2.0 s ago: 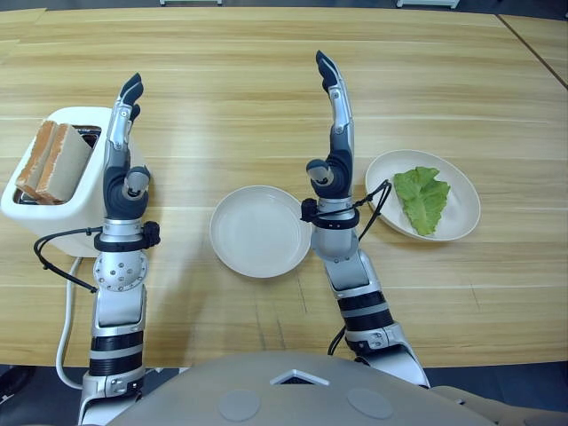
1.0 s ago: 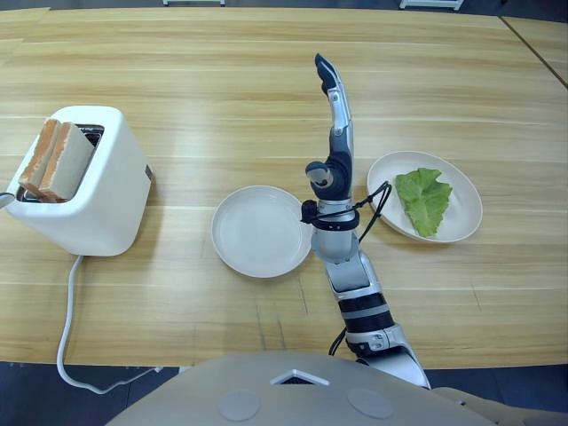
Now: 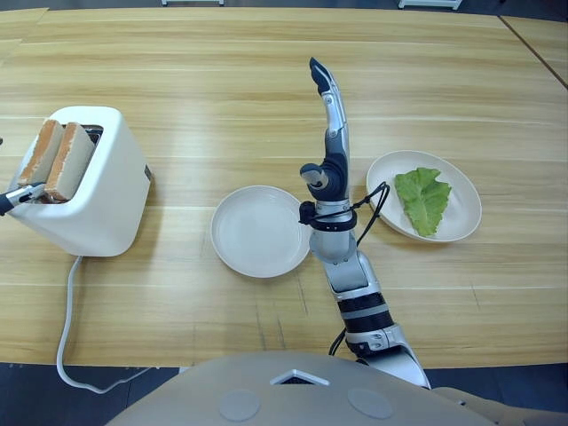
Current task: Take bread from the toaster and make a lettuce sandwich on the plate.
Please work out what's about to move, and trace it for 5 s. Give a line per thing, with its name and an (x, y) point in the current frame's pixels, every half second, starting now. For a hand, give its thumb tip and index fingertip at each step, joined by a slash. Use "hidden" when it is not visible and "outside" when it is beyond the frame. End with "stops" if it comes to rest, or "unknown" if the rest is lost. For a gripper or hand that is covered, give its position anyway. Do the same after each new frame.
bread slice: (49, 161) (47, 154) (34, 111) (149, 166) (264, 222) (262, 227) stops
green lettuce leaf: (422, 198) (422, 198) (422, 198) (422, 198) (422, 198) (421, 198) (425, 200) (432, 199) (394, 177) (291, 194) (272, 228)
left robot hand: (46, 186)/(2, 141) (44, 182)/(29, 150) (19, 119)/(11, 115) (137, 162)/(130, 150) (255, 205)/(248, 185) (240, 187)/(239, 163) (226, 172)/(230, 144) (216, 162)/(222, 132) (209, 155)/(217, 121) (165, 131)/(171, 85) (21, 96)/(12, 30)
right robot hand: (305, 170)/(312, 60) (302, 170)/(308, 63) (297, 173)/(305, 67) (339, 158)/(370, 43) (382, 142)/(434, 20) (393, 176)/(433, 110) (408, 198)/(432, 171) (421, 197)/(426, 178) (389, 180)/(391, 162) (287, 199)/(284, 180) (261, 231)/(255, 205)

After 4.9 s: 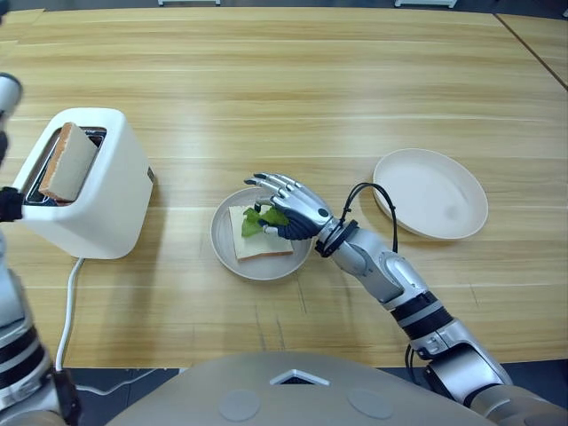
bread slice: (71, 164) (74, 163) (74, 163) (74, 163) (74, 163) (74, 163) (74, 163) (74, 163) (74, 163) (74, 162) (88, 160)
green lettuce leaf: (270, 223) (280, 248) (280, 248) (280, 248) (280, 248) (279, 249) (272, 245) (261, 233) (258, 227) stops
left robot hand: (11, 78)/(4, 4) (65, 167)/(41, 132) (71, 168)/(50, 134) (78, 170)/(59, 137) (80, 169)/(61, 136) (78, 168)/(60, 135) (76, 165)/(58, 132) (75, 162)/(57, 125) (76, 165)/(57, 129) (78, 176)/(56, 147) (83, 171)/(65, 150)
right robot hand: (262, 226)/(257, 207) (257, 248)/(244, 197) (264, 239)/(254, 203) (271, 229)/(264, 209) (266, 237)/(258, 217) (266, 235)/(260, 223) (260, 228)/(254, 219) (249, 221)/(242, 203) (241, 235)/(226, 180) (245, 226)/(230, 164) (254, 218)/(244, 155)

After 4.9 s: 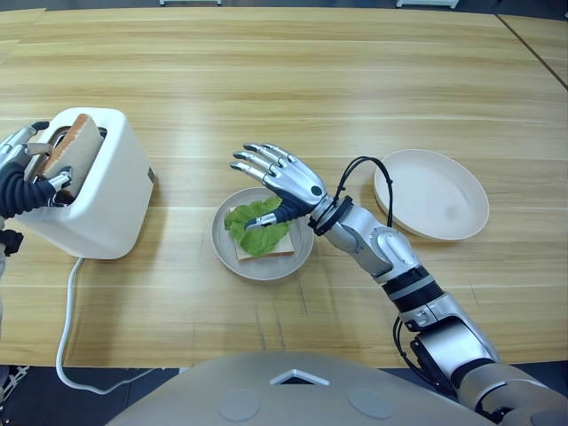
bread slice: (261, 230) (261, 230) (261, 230) (261, 230) (261, 230) (261, 230) (261, 230) (261, 230) (259, 227) (250, 204) (247, 155)
bread slice: (74, 158) (147, 168) (221, 178) (262, 199) (269, 216) (262, 217) (262, 220) (262, 220) (259, 217) (248, 193) (244, 144)
green lettuce leaf: (259, 226) (259, 226) (259, 226) (259, 226) (259, 226) (259, 226) (259, 226) (259, 226) (257, 223) (247, 197) (244, 149)
round grayish plate: (262, 233) (262, 233) (262, 233) (262, 233) (262, 233) (262, 233) (262, 233) (262, 233) (259, 230) (249, 203) (246, 155)
left robot hand: (69, 171)/(51, 150) (138, 168)/(123, 148) (206, 164)/(195, 146) (246, 181)/(237, 166) (254, 200)/(247, 186) (246, 197)/(240, 184) (230, 227)/(229, 214) (197, 310)/(202, 302) (204, 328)/(209, 324) (227, 253)/(230, 248) (233, 196)/(233, 189)
right robot hand: (246, 226)/(231, 165) (287, 186)/(296, 113) (328, 146)/(361, 60) (342, 134)/(383, 44) (338, 138)/(376, 51) (335, 141)/(372, 56) (327, 174)/(353, 108) (312, 253)/(309, 235) (314, 321)/(303, 310) (280, 262)/(274, 252) (269, 202)/(267, 190)

